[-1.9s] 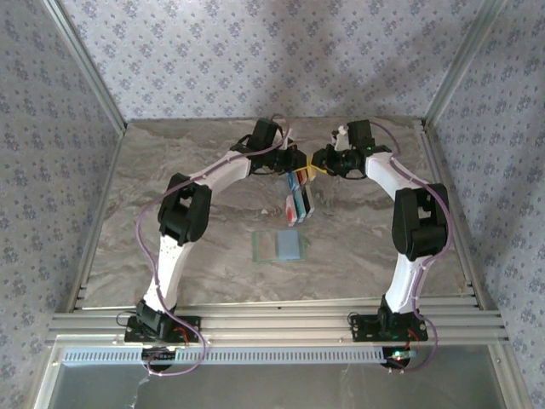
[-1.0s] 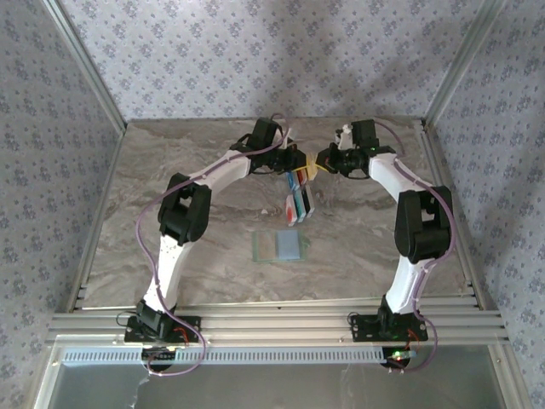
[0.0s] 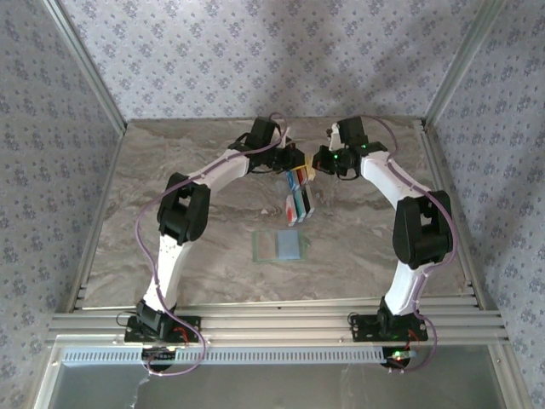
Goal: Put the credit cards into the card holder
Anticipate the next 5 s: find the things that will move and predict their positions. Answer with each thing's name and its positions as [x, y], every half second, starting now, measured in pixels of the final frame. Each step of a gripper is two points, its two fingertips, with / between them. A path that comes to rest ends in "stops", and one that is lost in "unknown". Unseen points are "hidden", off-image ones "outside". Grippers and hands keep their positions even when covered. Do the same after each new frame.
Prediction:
gold card with black stripe: [311, 169] [309, 167] [308, 166] [318, 180] [322, 185] stops
robot's left gripper: [306, 164]/[307, 164] [304, 163]/[306, 162] [304, 163]/[306, 162] [304, 163]/[306, 162] [304, 163]/[306, 162] [304, 163]/[305, 162] [304, 163]/[305, 162] [304, 164]/[305, 163] [304, 167]/[305, 166] [302, 167]/[303, 166] [289, 163]/[294, 160]
robot's right gripper: [313, 165]/[314, 165] [311, 165]/[311, 165] [308, 162]/[310, 163] [308, 162]/[309, 162] [311, 161]/[314, 162] [312, 161]/[316, 163] [309, 166]/[313, 169] [309, 166]/[311, 167] [312, 165]/[313, 165] [318, 161]/[319, 161] [324, 156]/[325, 157]

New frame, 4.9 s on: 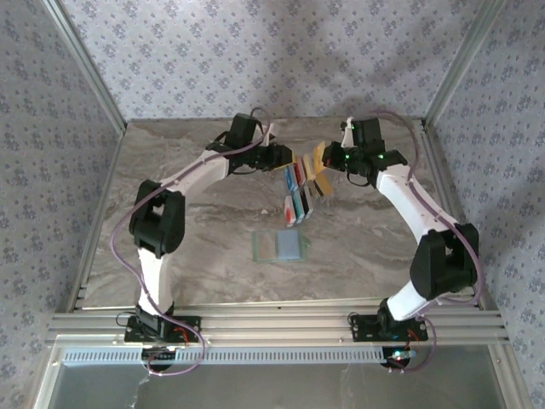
yellow credit card: [319, 158] [304, 205] [293, 229] [286, 239] [280, 246] [279, 245] [278, 242] [276, 241] [273, 242] stops
robot's left gripper: [289, 163]/[294, 160] [260, 202]/[275, 200] [249, 231]/[265, 233] [248, 238]/[260, 239] [250, 237]/[260, 239] [251, 238]/[261, 239] [251, 238]/[261, 239] [251, 238]/[261, 239] [252, 238]/[261, 239] [255, 238]/[266, 239] [258, 248]/[258, 248]
robot's right gripper: [324, 157]/[325, 157] [312, 196]/[312, 196] [294, 238]/[295, 238] [290, 244]/[290, 244] [285, 243]/[285, 243] [283, 242]/[283, 242] [284, 237]/[284, 238] [283, 237]/[283, 237] [278, 237]/[279, 237] [282, 244]/[283, 244] [282, 245]/[282, 245]

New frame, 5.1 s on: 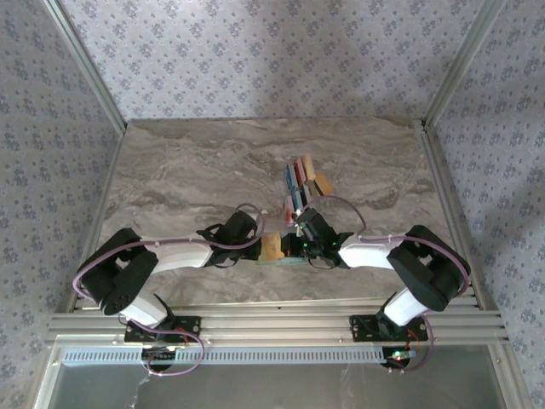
robot's right gripper: [282, 245]/[282, 245] [279, 248]/[280, 248] [277, 250]/[278, 250] [276, 253]/[286, 252] [294, 245]/[303, 244] [295, 244]/[302, 243] [297, 243]/[298, 243] [292, 240]/[299, 238] [294, 242]/[303, 240] [297, 241]/[299, 240] [293, 239]/[294, 239]

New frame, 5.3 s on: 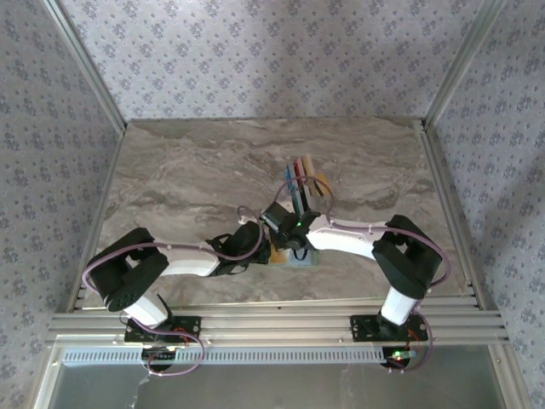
yellow credit card: [278, 251] [278, 251] [283, 250] [284, 250] [284, 250] [283, 250] [279, 250] [274, 252] [269, 253] [265, 254] [264, 253]
green card holder: [290, 251] [289, 251] [291, 251] [291, 251] [291, 251] [290, 251] [287, 251] [283, 252] [279, 253] stops
robot's left gripper: [267, 249]/[268, 249] [267, 249]/[270, 249] [270, 248]/[273, 248] [270, 248]/[274, 248] [270, 248]/[274, 248] [270, 248]/[274, 248] [270, 248]/[274, 248] [253, 253]/[262, 251] [243, 249]/[251, 246] [228, 248]/[238, 244] [242, 232]/[257, 228]
robot's right gripper: [282, 237]/[286, 236] [272, 239]/[282, 238] [284, 236]/[300, 234] [303, 249]/[318, 248] [300, 253]/[313, 252] [293, 250]/[305, 249] [280, 250]/[293, 249] [268, 248]/[282, 246] [259, 248]/[272, 246] [254, 251]/[267, 248] [281, 208]/[297, 208]

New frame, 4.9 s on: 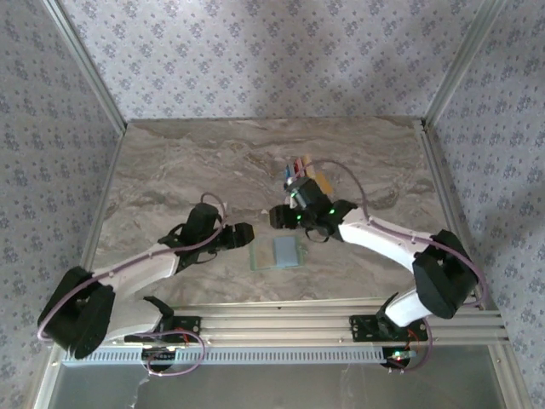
robot's left gripper: [238, 236]/[253, 232] [258, 214]/[274, 211] [254, 210]/[271, 207] [253, 210]/[269, 207] stops
robot's right gripper: [273, 217]/[289, 215] [303, 157]/[323, 162] [303, 157]/[319, 161] [299, 159]/[313, 162] [298, 159]/[312, 162] [295, 160]/[308, 163] [296, 165]/[307, 168] [297, 164]/[306, 167] [299, 162]/[307, 164] stops

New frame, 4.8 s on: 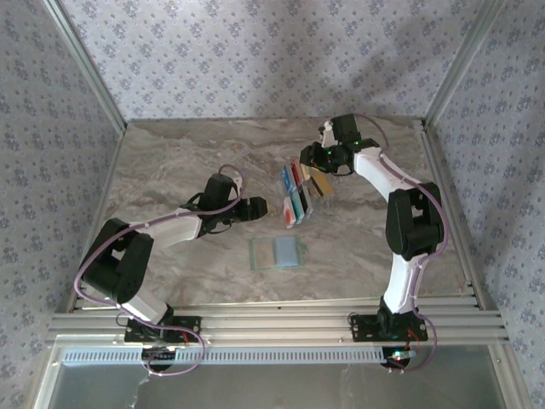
robot's left gripper: [250, 211]/[266, 207] [250, 211]/[266, 207] [251, 211]/[266, 208] [251, 212]/[267, 208] [251, 212]/[267, 208] [251, 212]/[267, 208] [252, 212]/[267, 208] [267, 191]/[273, 189] [275, 189]/[276, 189] stops

